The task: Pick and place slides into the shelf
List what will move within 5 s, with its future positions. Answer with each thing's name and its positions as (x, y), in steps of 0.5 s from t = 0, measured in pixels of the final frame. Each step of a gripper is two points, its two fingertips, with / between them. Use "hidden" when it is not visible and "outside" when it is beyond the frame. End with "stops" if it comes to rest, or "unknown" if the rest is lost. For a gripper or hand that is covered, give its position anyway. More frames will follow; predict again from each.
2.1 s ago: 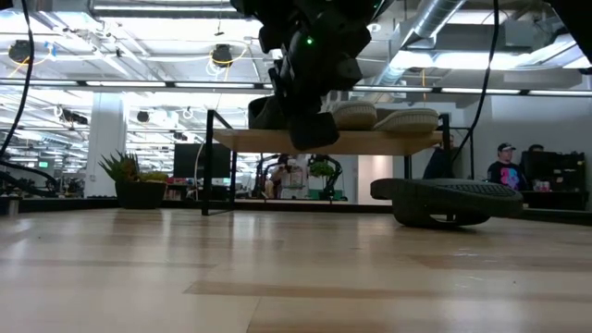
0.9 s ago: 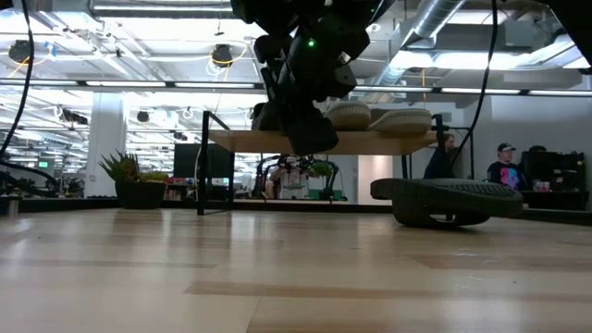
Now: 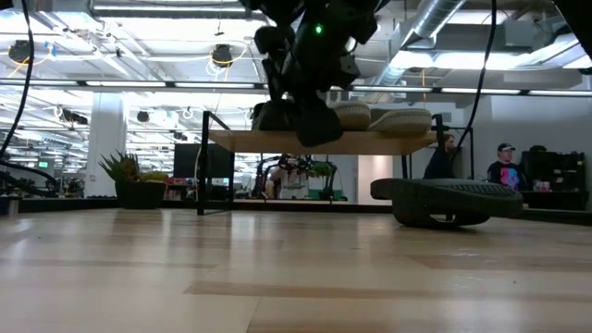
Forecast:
robot's left gripper: outside outside outside outside outside outside outside (166, 12)/(173, 9) (229, 66)/(235, 61) (238, 84)/(238, 83) (226, 94)/(226, 94)
robot's right gripper: (277, 103)/(287, 126) (280, 91)/(291, 114) (276, 86)/(289, 111) (275, 73)/(287, 100) outside outside outside outside outside outside outside

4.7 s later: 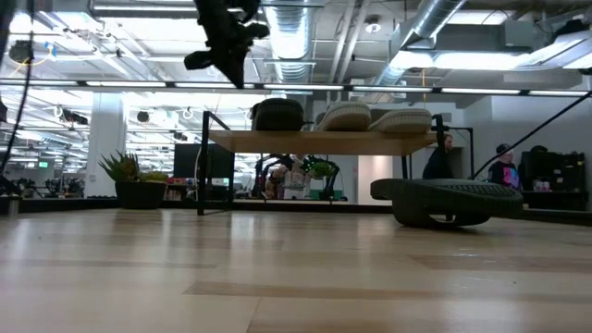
black slide sandal: (278, 115) (278, 115) (278, 115) (278, 115) (278, 115) (283, 115) (291, 114) (298, 114) (309, 114) stops
beige slide sandal: (343, 117) (343, 117) (343, 117) (343, 117) (343, 117) (344, 117) (348, 117) (354, 117) (363, 117) stops
beige slide sandal: (400, 121) (400, 121) (400, 121) (400, 121) (400, 121) (400, 121) (405, 121) (411, 121) (419, 122) stops
wooden shelf with black metal frame: (321, 152) (321, 152) (321, 152) (321, 152) (321, 152) (322, 152) (326, 152) (332, 152) (339, 152) stops
robot's left gripper: (241, 88)/(241, 88) (234, 100)/(234, 100) (236, 103)/(236, 103) (241, 103)/(241, 103) (241, 117)/(241, 117) (254, 126)/(254, 126) (261, 132)/(261, 132) (270, 130)/(270, 130) (280, 127)/(280, 127) (281, 128)/(281, 128) (268, 130)/(268, 130)

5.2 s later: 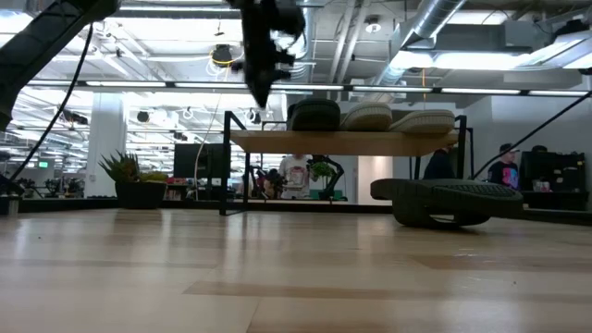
robot's left gripper: (262, 107)/(262, 107) (255, 1)/(255, 1) outside outside outside outside outside outside stops
robot's right gripper: outside (410, 14)/(410, 14) (423, 26)/(423, 26) (461, 61)/(461, 61) (536, 96)/(536, 96) (538, 116)/(538, 116) (532, 148)/(539, 159) (502, 168)/(539, 207) (494, 194)/(532, 235) (479, 200)/(517, 238) (467, 202)/(504, 236)

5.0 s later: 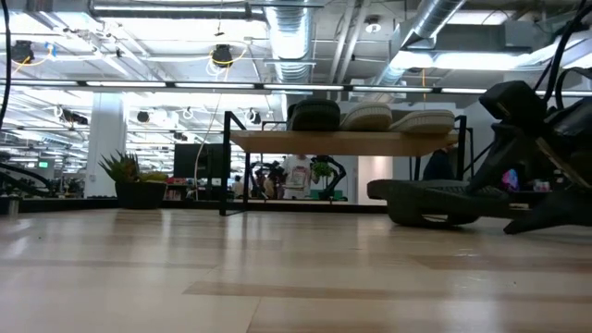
black slide sandal: (438, 201) (424, 198) (431, 168) (443, 132) (455, 96) (425, 58) (383, 21) (343, 6) (333, 4) stops
robot's right gripper: (467, 202)/(504, 236) (476, 215)/(479, 217) (489, 205)/(490, 205) (549, 148)/(549, 148) outside outside outside outside stops

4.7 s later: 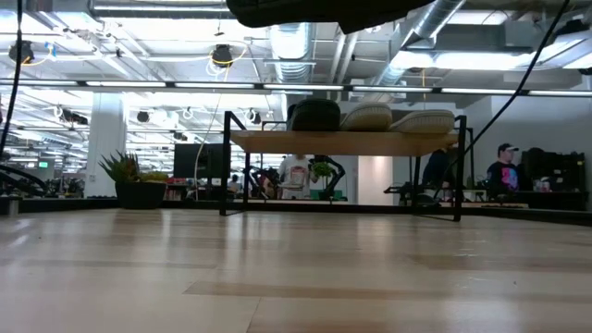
black slide sandal: (333, 5) (330, 9) (328, 11) hidden hidden hidden hidden hidden (310, 0) (284, 3) (248, 8)
robot's left gripper: outside outside outside outside outside outside outside outside outside (223, 1)/(221, 0) (213, 20)/(215, 20)

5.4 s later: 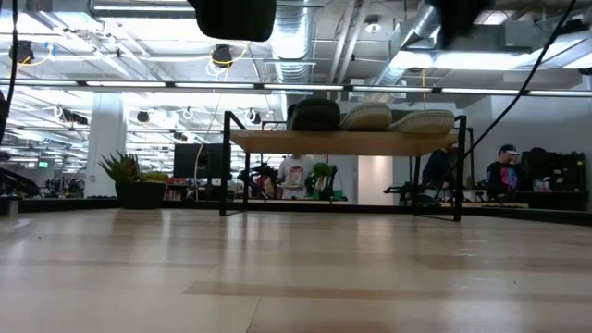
black slide sandal: (234, 13) (254, 51) hidden hidden hidden hidden hidden hidden hidden (253, 19) (238, 58)
robot's left gripper: (211, 26)/(214, 27) (224, 59)/(226, 59) (228, 23)/(230, 24) outside outside outside outside outside outside (221, 36)/(223, 39) (209, 73)/(211, 75)
robot's right gripper: (461, 36)/(443, 48) (590, 65)/(533, 82) outside/(551, 71) outside/(546, 81) outside/(571, 90) outside/(567, 84) outside/(581, 85) outside/(580, 86) outside/(579, 86) outside/(573, 92) outside/(575, 102)

